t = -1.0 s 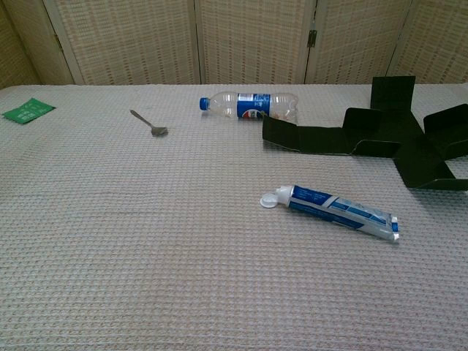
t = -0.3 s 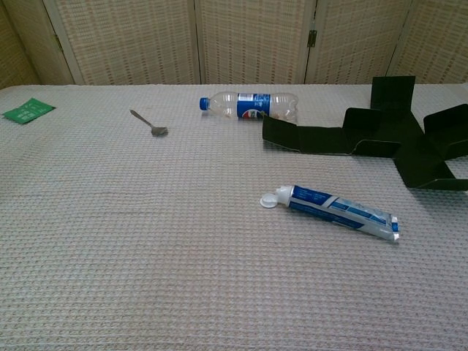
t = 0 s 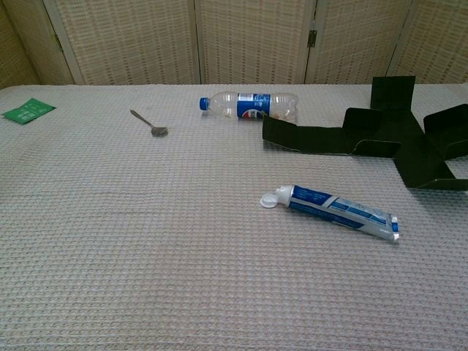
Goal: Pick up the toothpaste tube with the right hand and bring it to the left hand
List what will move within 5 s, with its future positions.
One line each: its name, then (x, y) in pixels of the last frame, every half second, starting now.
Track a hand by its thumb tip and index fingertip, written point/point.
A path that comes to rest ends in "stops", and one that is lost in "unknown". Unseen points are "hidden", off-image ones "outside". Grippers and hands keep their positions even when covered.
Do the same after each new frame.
blue and white toothpaste tube: (336, 210) (336, 210) (336, 210) (334, 215) (333, 217) (333, 217) (332, 218) (328, 217) (303, 199) (238, 156) (192, 140)
right robot hand: outside (433, 184)/(377, 110) (344, 213)/(301, 154) (314, 232)/(268, 175) (325, 227)/(283, 172) (339, 227)/(309, 187) (337, 233)/(316, 204) (330, 228)/(315, 202) (298, 208)/(291, 183) (238, 167)/(236, 138) (192, 153)/(194, 121)

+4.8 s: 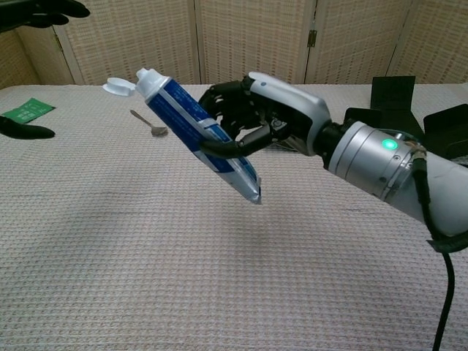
blue and white toothpaste tube: (200, 132) (180, 152) (186, 152) (192, 162) (197, 168) (160, 153) (140, 149) (129, 149) (130, 153) (147, 155) (206, 180)
right robot hand: (200, 146)/(203, 114) (181, 165)/(181, 132) (187, 167)/(188, 131) (194, 176)/(194, 141) (200, 186)/(200, 150) (165, 174)/(167, 137) (145, 169)/(150, 134) (130, 167)/(136, 133) (125, 168)/(132, 134) (146, 170)/(151, 136) (207, 191)/(202, 164)
left robot hand: (55, 134)/(90, 13) (107, 130)/(141, 0) (121, 129)/(156, 1) (121, 122)/(151, 0) (107, 105)/(130, 0) (99, 35)/(132, 12) (110, 6)/(176, 15) (140, 22)/(194, 29) (152, 54)/(194, 40) (141, 40)/(191, 38) (87, 29)/(134, 31)

